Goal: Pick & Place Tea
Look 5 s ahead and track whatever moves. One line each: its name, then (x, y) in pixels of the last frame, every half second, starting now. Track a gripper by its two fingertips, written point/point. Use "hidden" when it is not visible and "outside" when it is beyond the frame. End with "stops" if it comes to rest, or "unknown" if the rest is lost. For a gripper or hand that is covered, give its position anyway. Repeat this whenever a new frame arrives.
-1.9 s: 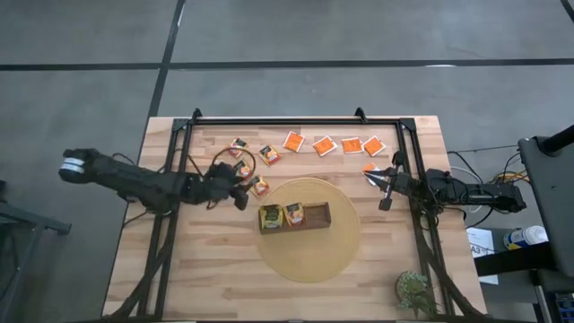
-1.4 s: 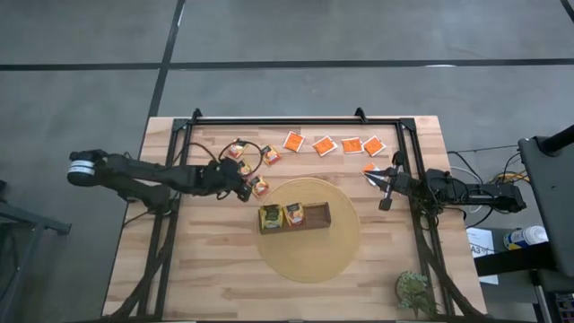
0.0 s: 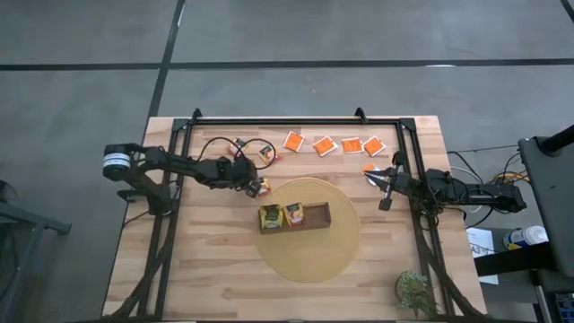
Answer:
yellow and red tea packet: hidden (253, 164) (266, 168) (276, 188) (292, 202) (298, 209) (295, 211) (294, 209) (294, 205) (296, 207) (299, 212)
robot's left gripper: (247, 174)/(249, 175) (251, 171)/(251, 171) (265, 176)/(265, 176) (270, 193)/(270, 193) (288, 208)/(288, 209) (301, 218)/(301, 218) (292, 218)/(292, 218) (293, 218)/(293, 218) (292, 211)/(294, 213) (294, 213)/(299, 220) (301, 221)/(307, 230)

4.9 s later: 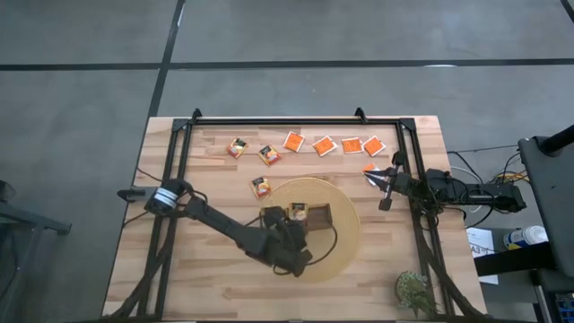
robot's left gripper: (301, 220)/(307, 229) (301, 226)/(301, 226) (300, 219)/(300, 219) (304, 221)/(304, 221) (304, 219)/(304, 219) (304, 220)/(304, 220) (303, 223)/(303, 223) (304, 217)/(304, 217) (281, 201)/(281, 201) (251, 184)/(251, 184) (257, 187)/(258, 188)

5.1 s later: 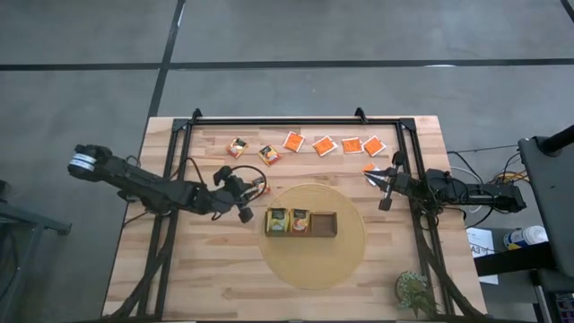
yellow and red tea packet: (260, 187) (260, 187) (260, 187) (263, 187) (269, 188) (274, 189) (288, 202) (303, 218) stops
robot's left gripper: (256, 185)/(258, 189) (251, 178)/(260, 189) (257, 184)/(264, 193) (262, 185)/(268, 193) (262, 185)/(263, 186) (268, 182)/(268, 183) (287, 198)/(287, 200) (305, 217)/(305, 219) (302, 215)/(303, 217) (300, 217)/(300, 219) (299, 216)/(301, 222)

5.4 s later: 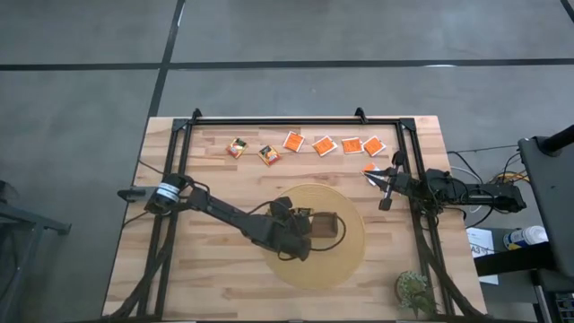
robot's left gripper: (299, 214)/(303, 224) (303, 222)/(305, 230) (306, 228)/(306, 229) (306, 227)/(306, 227) (302, 231)/(302, 231) (302, 228)/(302, 228) (302, 231)/(302, 231) (302, 225)/(302, 225) (285, 209)/(285, 209) (249, 191)/(249, 191) (236, 181)/(236, 181)

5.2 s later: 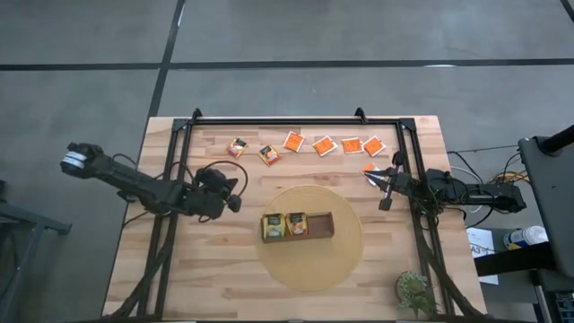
yellow and red tea packet: (269, 155) (269, 155) (269, 155) (269, 155) (269, 155) (269, 155) hidden hidden hidden hidden (288, 188)
robot's left gripper: (237, 179)/(237, 179) (242, 172)/(242, 172) (255, 165)/(255, 165) (269, 164)/(270, 165) (272, 152)/(278, 159) (270, 151)/(278, 160) (275, 153)/(283, 161) (275, 157)/(277, 160) (277, 161)/(277, 161) (286, 170)/(287, 170) (294, 194)/(294, 194)

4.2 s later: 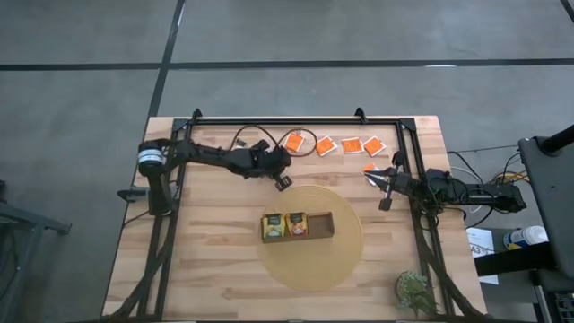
yellow and red tea packet: hidden (287, 183) (289, 197) (293, 217) (296, 221) (297, 217) (297, 218) (298, 222) (298, 223) (299, 223) (300, 227)
robot's left gripper: (281, 162)/(281, 162) (289, 180)/(289, 180) (297, 204)/(297, 205) (298, 227)/(298, 227) (301, 231)/(301, 231) (301, 223)/(302, 224) (301, 221)/(302, 226) (306, 226)/(308, 234) (303, 235)/(303, 235) (300, 231)/(300, 231) (305, 238)/(305, 238)

